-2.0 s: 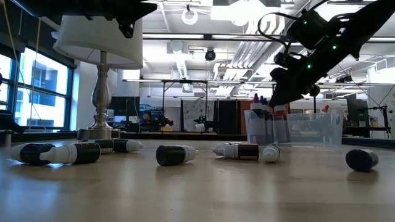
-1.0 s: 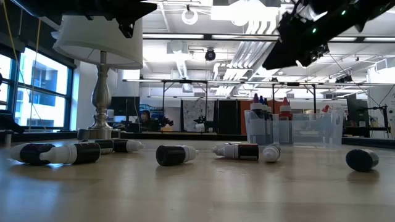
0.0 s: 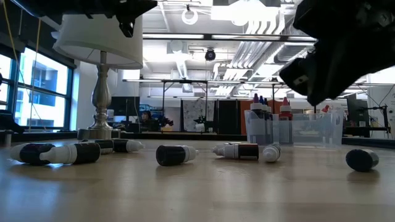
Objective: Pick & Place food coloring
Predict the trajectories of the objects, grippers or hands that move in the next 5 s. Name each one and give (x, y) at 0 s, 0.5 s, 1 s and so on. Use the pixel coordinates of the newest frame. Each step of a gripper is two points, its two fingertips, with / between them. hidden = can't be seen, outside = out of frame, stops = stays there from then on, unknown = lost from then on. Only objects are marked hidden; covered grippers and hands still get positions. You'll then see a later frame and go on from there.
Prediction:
dark dropper bottle with white cap: (362, 160) (362, 160) (362, 160) (359, 160) (331, 126) (314, 105) (314, 109) (311, 117) (305, 131) (302, 139) (301, 140)
robot's right gripper: (327, 96)/(311, 102) (385, 125)/(344, 131) (392, 165)/(349, 160) (385, 175)/(350, 168) (343, 138)/(332, 136) (312, 76)/(308, 73) (310, 101)/(304, 100) (317, 113)/(311, 112) (311, 119)/(304, 118) (309, 118)/(300, 115) (299, 101)/(292, 100)

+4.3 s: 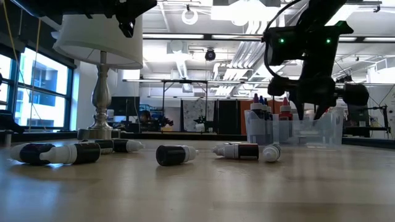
dark dropper bottle with white cap: (272, 153) (272, 153) (272, 153) (272, 153) (272, 153) (267, 152) (262, 87) (275, 99) (285, 131) (281, 136) (279, 140)
robot's left gripper: (156, 0)/outside (156, 0)/outside (152, 25)/(148, 15) (133, 59)/(129, 50) (138, 57)/(134, 50) (137, 57)/(134, 50) (135, 66)/(131, 59) (128, 107)/(124, 103) (129, 123)/(125, 119) (121, 121)/(116, 114) (114, 122)/(111, 113)
robot's right gripper: (314, 122)/(304, 120) (303, 115)/(294, 112) (262, 66)/(257, 70) (278, 86)/(263, 88) (276, 132)/(260, 131) (273, 163)/(260, 160) (255, 92)/(250, 90) (277, 97)/(277, 96) (284, 134)/(284, 132) (280, 130)/(279, 128) (275, 128)/(274, 124)

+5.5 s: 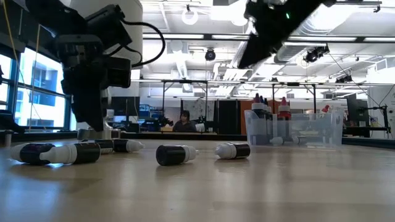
dark dropper bottle with white cap: (128, 146) (128, 146) (128, 146) (133, 146) (139, 146) (147, 146) stops
dark dropper bottle with white cap: (93, 145) (93, 145) (93, 145) hidden hidden (168, 97) (253, 71) (286, 98) (284, 126) (281, 141) (281, 141)
robot's left gripper: (100, 129)/(98, 120) (91, 131)/(90, 126) (94, 134)/(93, 132) (97, 150)/(97, 148) (103, 148)/(102, 148) (172, 89)/(173, 87) (261, 69)/(264, 67) (288, 96)/(292, 96) (281, 113)/(290, 114) (236, 65)/(238, 59) (149, 1)/outside
robot's right gripper: (240, 67)/(242, 67) (217, 21)/(220, 28) (216, 18)/(219, 26) (218, 20)/(220, 28) (219, 21)/(222, 30) (279, 33)/(279, 42) (333, 65)/(332, 76) (348, 27)/(343, 45) (339, 15)/(334, 36) (329, 11)/(322, 30) outside/(283, 10)

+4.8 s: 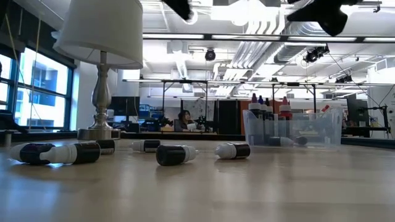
dark dropper bottle with white cap: (233, 151) (233, 151) (233, 151) (233, 151) (234, 151) (236, 151) (238, 152) (255, 99) (272, 94) (289, 120) (302, 141)
robot's left gripper: (185, 20)/(185, 15) (112, 29)/(109, 28) (129, 46)/(119, 42) (130, 56)/(121, 54) (126, 55)/(114, 52) (128, 53)/(117, 49) (135, 43)/(126, 38) (136, 43)/(126, 37) (135, 44)/(127, 36) (132, 79)/(125, 75) (141, 115)/(137, 117)
robot's right gripper: (289, 2)/(289, 17) (281, 6)/(282, 18) (256, 22)/(252, 34) (227, 94)/(222, 98) (244, 148)/(236, 146) (245, 164)/(237, 159) (242, 164)/(237, 161) (232, 106)/(230, 108) (293, 101)/(294, 101) (298, 123)/(301, 123) (273, 68)/(271, 77)

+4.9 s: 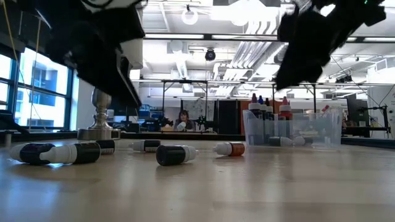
dark dropper bottle with white cap: (146, 146) (149, 146) (152, 146) (196, 122) (239, 99) (283, 75) (281, 103) (279, 131) (278, 142) stops
robot's left gripper: (139, 106)/(135, 106) (147, 148)/(143, 150) (149, 151)/(147, 152) (161, 143)/(159, 144) (199, 109)/(200, 109) (276, 78)/(279, 78) (289, 105)/(292, 105) (276, 98)/(282, 99) outside outside (126, 21)/(116, 9)
robot's right gripper: (277, 83)/(277, 89) (261, 92)/(259, 97) (235, 136)/(231, 136) (227, 153)/(223, 150) (252, 62)/(248, 66) (302, 42)/(299, 49) (311, 58)/(310, 62) (315, 73)/(312, 79) (322, 45)/(308, 58) (374, 44)/(323, 60) outside

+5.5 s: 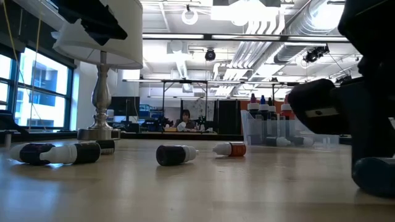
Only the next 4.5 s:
dark green dropper bottle with white cap: (99, 147) (99, 147) (99, 147) (99, 147) (99, 147) (99, 147) (158, 121) (232, 89) (278, 96) (297, 129)
dark dropper bottle with white cap: (381, 176) (304, 102) (288, 114) (300, 142) stops
robot's left gripper: (124, 35)/(115, 24) (124, 36)/(114, 25) (127, 37)/(119, 28) (111, 68)/(103, 60) (100, 127)/(94, 123) (99, 155)/(92, 154) (112, 149)/(109, 149) (229, 76)/(230, 74) (287, 94)/(290, 93) (287, 114)/(293, 113)
robot's right gripper: (379, 197)/(349, 190) (246, 67)/(245, 64) (285, 108)/(287, 106) (250, 89)/(251, 90) (237, 88)/(233, 89) (234, 96)/(231, 96) (299, 45)/(278, 63) outside (367, 16)/(352, 34) (372, 15)/(357, 34)

